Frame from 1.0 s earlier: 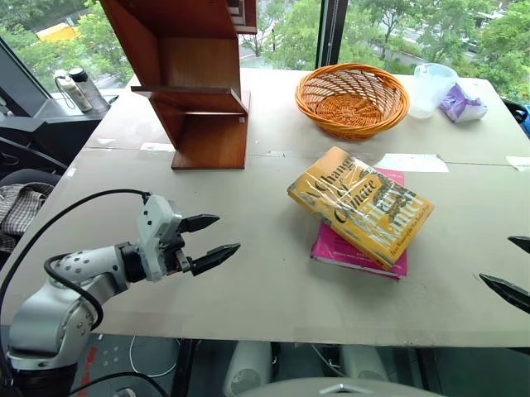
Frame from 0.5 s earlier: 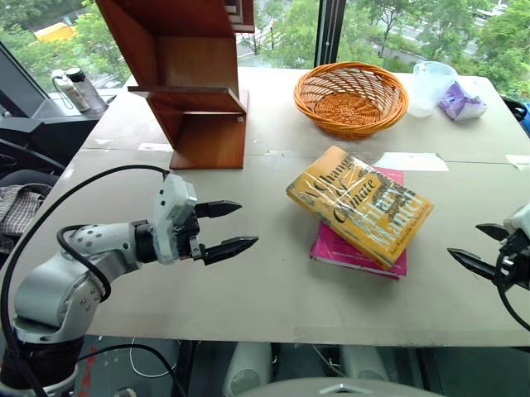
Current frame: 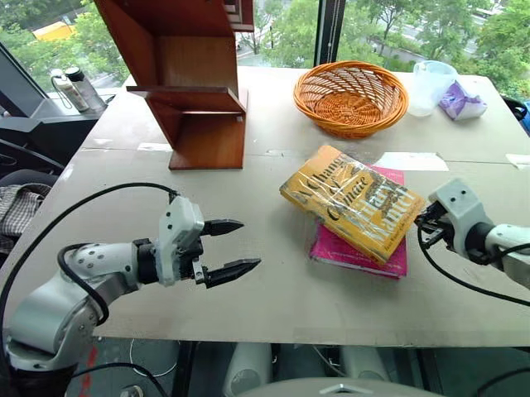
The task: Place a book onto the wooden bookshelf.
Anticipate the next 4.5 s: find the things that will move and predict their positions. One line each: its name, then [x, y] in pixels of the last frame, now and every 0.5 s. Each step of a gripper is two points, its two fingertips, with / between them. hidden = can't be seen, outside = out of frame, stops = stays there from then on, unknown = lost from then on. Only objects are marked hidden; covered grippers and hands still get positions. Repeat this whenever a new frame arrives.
yellow hardcover book: [353, 202] [340, 199] [340, 199] [339, 196] [328, 160] [298, 40] [211, 48] [192, 73] [189, 76] [189, 76]
left gripper: [244, 224]/[261, 260] [248, 215]/[271, 232] [291, 216]/[300, 200] [315, 203]/[321, 181] [304, 165]/[308, 156] [286, 50]/[294, 51] [224, 40]/[227, 55] [207, 60]/[210, 74] [211, 55]/[222, 85] [272, 117]/[301, 150]
right gripper: [411, 214]/[407, 219] [411, 224]/[407, 229] [445, 228]/[425, 266] [445, 225]/[422, 274] [431, 208]/[407, 251] [426, 170]/[402, 206] [417, 150]/[394, 189] [438, 123]/[412, 168] [443, 123]/[417, 168] [453, 157]/[428, 194]

